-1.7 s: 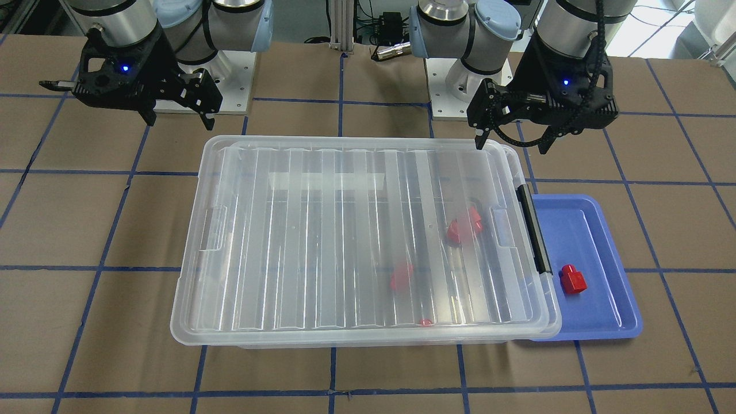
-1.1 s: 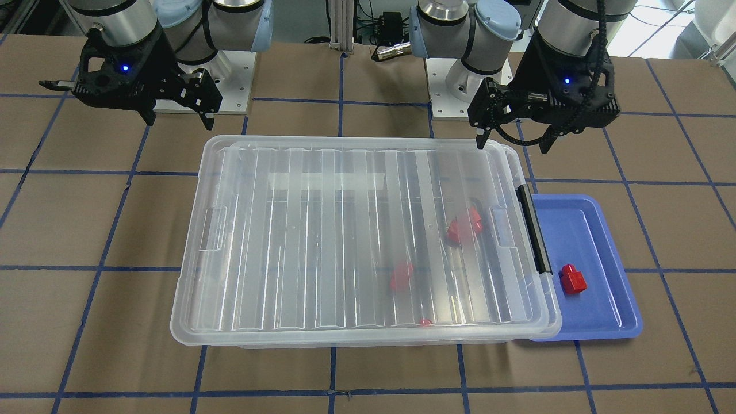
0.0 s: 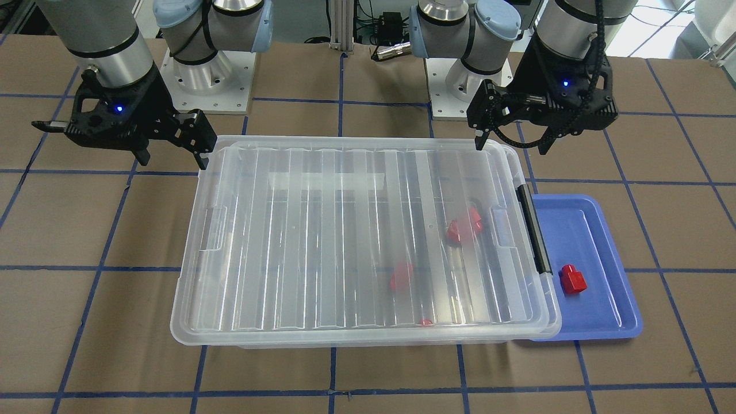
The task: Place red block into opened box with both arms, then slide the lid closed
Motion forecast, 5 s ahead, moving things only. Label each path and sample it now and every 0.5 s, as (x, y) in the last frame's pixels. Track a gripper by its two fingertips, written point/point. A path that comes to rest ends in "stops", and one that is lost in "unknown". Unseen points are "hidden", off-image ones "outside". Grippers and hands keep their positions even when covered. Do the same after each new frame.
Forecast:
clear plastic lid: (362, 239) (362, 239) (362, 239) (354, 239) (338, 239) (322, 239) (288, 238) (257, 237) (241, 237) (231, 237) (227, 237)
robot's left gripper: (537, 151)/(480, 146) (537, 152)/(479, 148) (536, 154)/(479, 149) (536, 154)/(479, 150) (537, 152)/(479, 148) (536, 152)/(479, 148) (532, 167)/(477, 164) (571, 182)/(520, 180) (598, 206)/(553, 201) (610, 233)/(567, 226) (615, 260)/(574, 254)
robot's right gripper: (203, 164)/(149, 160) (212, 188)/(162, 184) (204, 213)/(154, 207) (204, 218)/(154, 212) (197, 221)/(148, 215) (168, 223)/(117, 217) (133, 222)/(81, 217) (105, 219)/(51, 216) (80, 220)/(23, 217) (78, 219)/(20, 218) (74, 218)/(16, 218)

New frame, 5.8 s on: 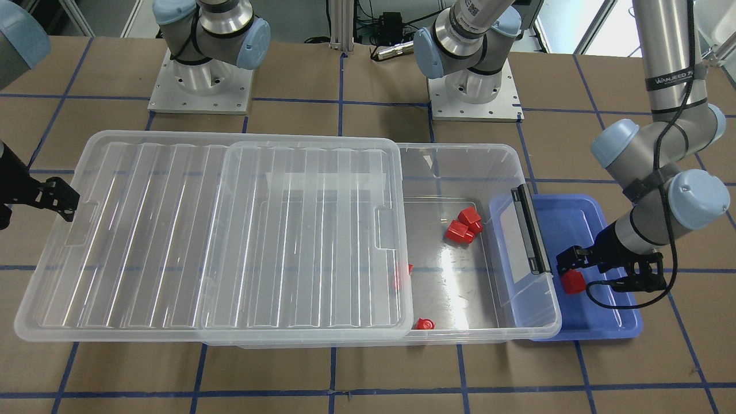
red block: (573, 279) (581, 276) (590, 272) (574, 252) (534, 238) (492, 255) (466, 262) (460, 258) stops
robot's left gripper: (591, 270)/(556, 272) (583, 276)/(561, 277) (588, 273)/(574, 274) (590, 243)/(572, 242) (519, 224)/(500, 222) (484, 259)/(467, 257) (473, 258)/(457, 257) (467, 253)/(451, 252) (482, 254)/(447, 253) (501, 227)/(454, 224) (518, 186)/(464, 182)
robot's right gripper: (68, 216)/(10, 216) (58, 207)/outside (60, 174)/outside (66, 166)/(7, 162) (63, 165)/(3, 161) (57, 166)/outside (55, 166)/outside (52, 170)/outside (50, 171)/outside (51, 171)/outside (56, 175)/outside

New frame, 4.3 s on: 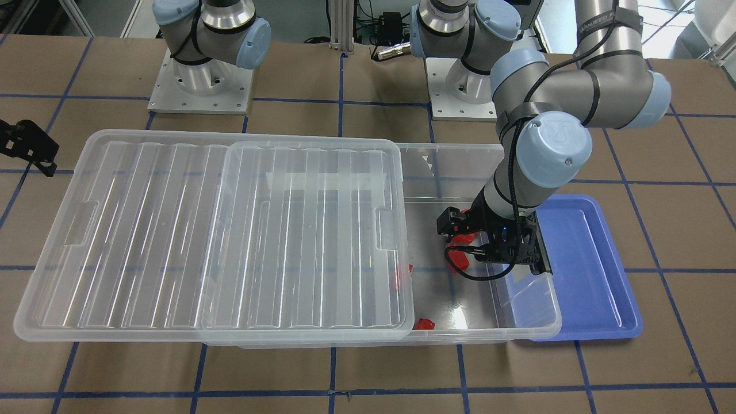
clear plastic lid: (220, 236) (220, 236) (220, 236) (220, 236) (225, 236) (240, 237) (254, 238) (277, 240) (313, 240) (351, 238) (366, 238)
robot's left gripper: (493, 242)/(448, 240) (514, 203)/(462, 200) (520, 175)/(464, 169) stops
robot's right gripper: (50, 171)/outside (54, 172)/outside (50, 183)/outside (28, 204)/outside (41, 217)/outside (59, 221)/(9, 212) (80, 225)/(31, 214) (121, 230)/(72, 217) (168, 229)/(119, 217) (188, 227)/(138, 217) (172, 210)/(118, 199)

